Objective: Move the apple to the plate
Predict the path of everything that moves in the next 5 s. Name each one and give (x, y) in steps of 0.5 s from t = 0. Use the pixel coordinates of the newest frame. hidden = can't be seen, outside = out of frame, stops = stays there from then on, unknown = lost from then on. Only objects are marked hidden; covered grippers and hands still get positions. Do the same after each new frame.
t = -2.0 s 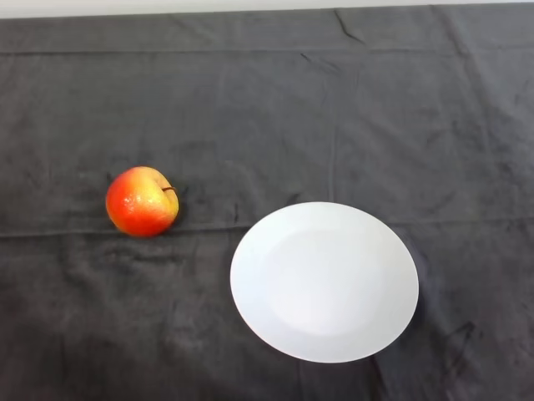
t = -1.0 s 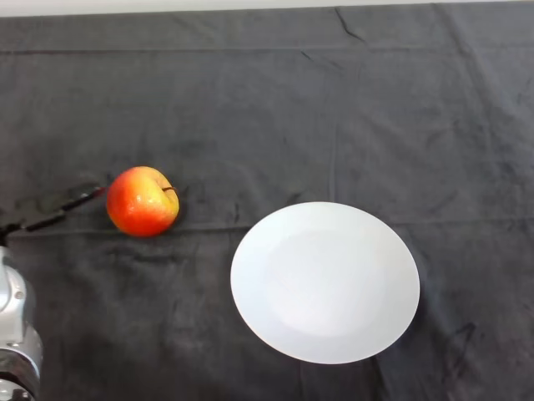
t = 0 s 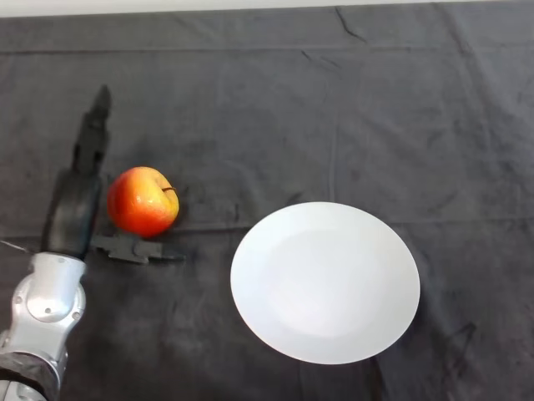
red and yellow apple: (142, 201) (153, 202) (174, 220) (174, 219) (157, 208) (156, 174) (199, 161) (260, 186) (300, 233) (309, 227) (361, 215)
robot's left hand: (147, 181) (159, 206) (185, 227) (186, 237) (169, 228) (170, 190) (213, 176) (270, 201) (306, 248) (313, 241) (314, 222)

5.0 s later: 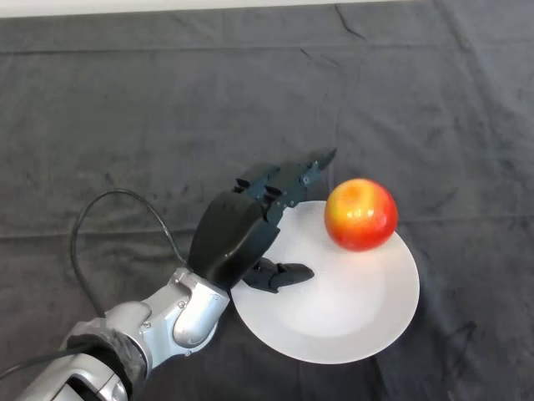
red and yellow apple: (361, 215) (335, 274) (315, 288) (350, 264) (337, 276) (302, 293) (322, 278) (324, 282) (309, 291) (320, 282) (323, 282)
robot's left hand: (314, 222) (303, 201) (279, 195) (231, 175) (163, 156) (73, 119) outside outside outside outside outside

